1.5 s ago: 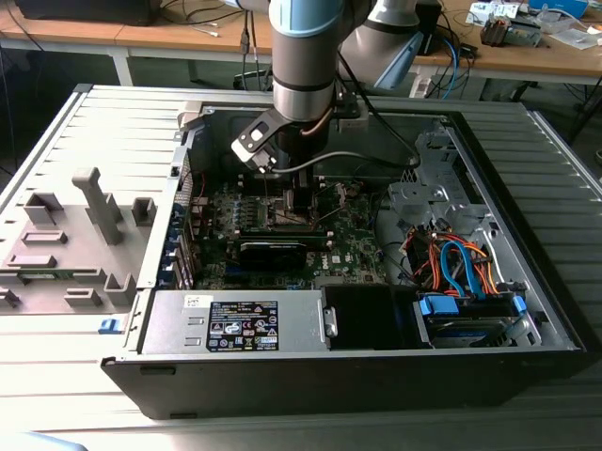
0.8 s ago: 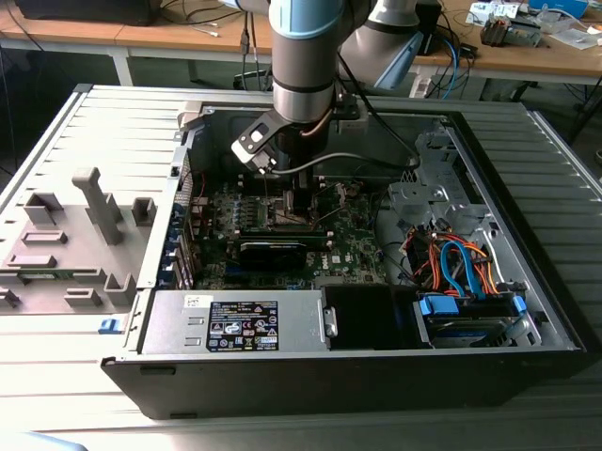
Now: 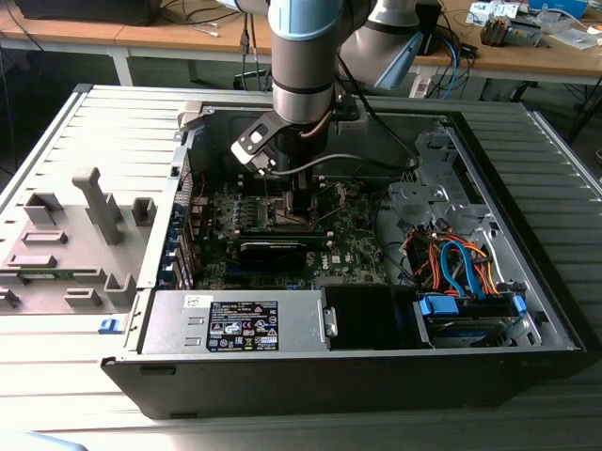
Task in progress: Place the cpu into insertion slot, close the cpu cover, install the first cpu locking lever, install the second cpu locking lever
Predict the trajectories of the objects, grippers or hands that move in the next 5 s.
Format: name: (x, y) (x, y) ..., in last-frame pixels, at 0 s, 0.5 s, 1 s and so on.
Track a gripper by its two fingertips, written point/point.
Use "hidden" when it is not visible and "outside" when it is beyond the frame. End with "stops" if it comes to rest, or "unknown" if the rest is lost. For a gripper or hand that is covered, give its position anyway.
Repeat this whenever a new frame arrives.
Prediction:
gripper: (300, 214)/(298, 194) (297, 214)/(296, 195) (295, 216)/(294, 197) (294, 218)/(293, 199) (293, 219)/(291, 200) stops

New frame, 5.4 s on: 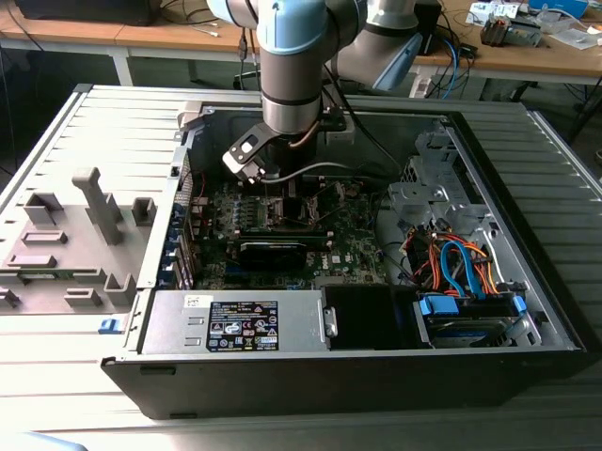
gripper: (291, 222)/(290, 204) (291, 223)/(290, 204) (291, 224)/(290, 202) (291, 223)/(290, 201) (292, 221)/(290, 200) (293, 224)/(291, 202) (293, 221)/(292, 200) (293, 217)/(292, 197) (293, 211)/(293, 200) (296, 206)/(296, 205) (297, 206)/(297, 205)

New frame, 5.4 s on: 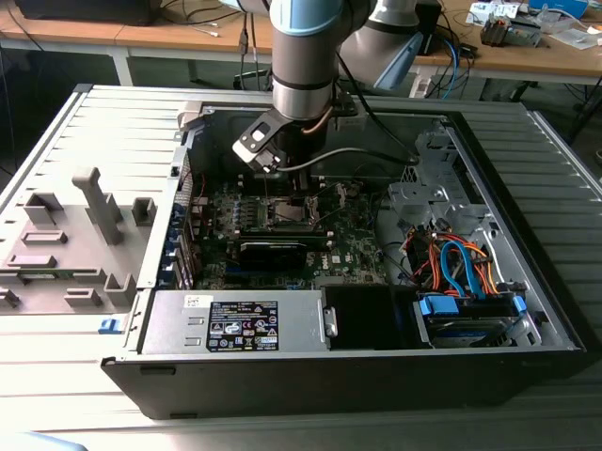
gripper: (297, 204)/(297, 204) (298, 199)/(297, 199) (298, 196)/(298, 196) (298, 193)/(298, 193) (298, 188)/(298, 188) (299, 185)/(299, 184) (299, 181)/(299, 181) (299, 180)/(299, 179) (299, 180)/(299, 179) (300, 180)/(300, 180) (305, 180)/(305, 180)

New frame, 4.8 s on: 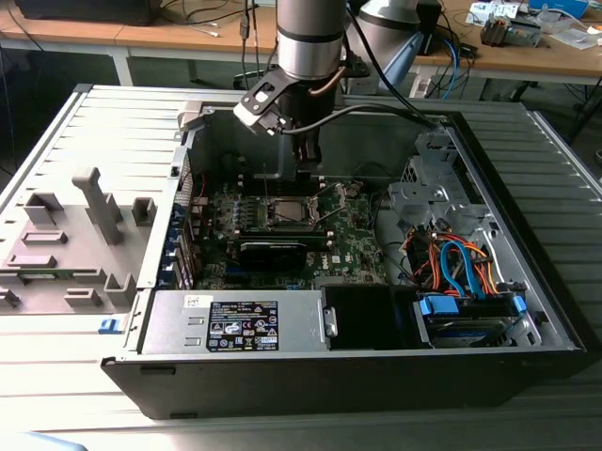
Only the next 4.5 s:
gripper: (303, 180)/(303, 180) (309, 180)/(309, 180) (311, 180)/(311, 180) (314, 180)/(314, 180) (316, 180)/(316, 180) (319, 180)/(319, 180) (322, 180)/(322, 180) (325, 180)/(325, 180) (329, 180)/(329, 180) (331, 180)/(331, 180)

